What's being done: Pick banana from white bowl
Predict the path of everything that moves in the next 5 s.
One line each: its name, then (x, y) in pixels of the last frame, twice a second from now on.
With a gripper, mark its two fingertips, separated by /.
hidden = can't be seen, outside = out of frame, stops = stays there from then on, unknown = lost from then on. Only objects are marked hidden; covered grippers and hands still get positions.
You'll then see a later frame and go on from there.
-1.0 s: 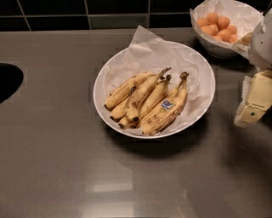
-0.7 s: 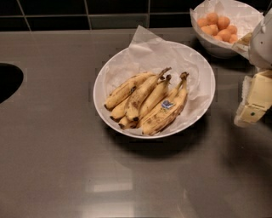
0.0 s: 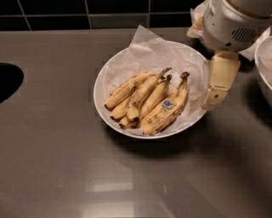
robot gripper: (189, 35)/(207, 108) (159, 39)/(185, 104) (148, 39)/(174, 101) (145, 52)/(166, 102) (144, 72)/(159, 100) (138, 75)/(152, 100) (133, 77)/(145, 99) (129, 79)/(142, 100) (127, 80)/(141, 101) (128, 83)/(143, 103) (127, 86)/(145, 106)

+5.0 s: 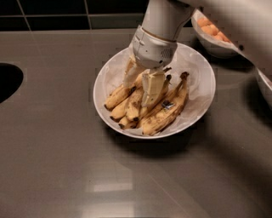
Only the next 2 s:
spotted yellow banana: (142, 93) (142, 93) (141, 94) (139, 94) (137, 95)
robot gripper: (127, 86)/(145, 106) (128, 91)/(144, 108) (128, 91)/(143, 107) (129, 90)/(141, 104) (129, 89)/(140, 101)

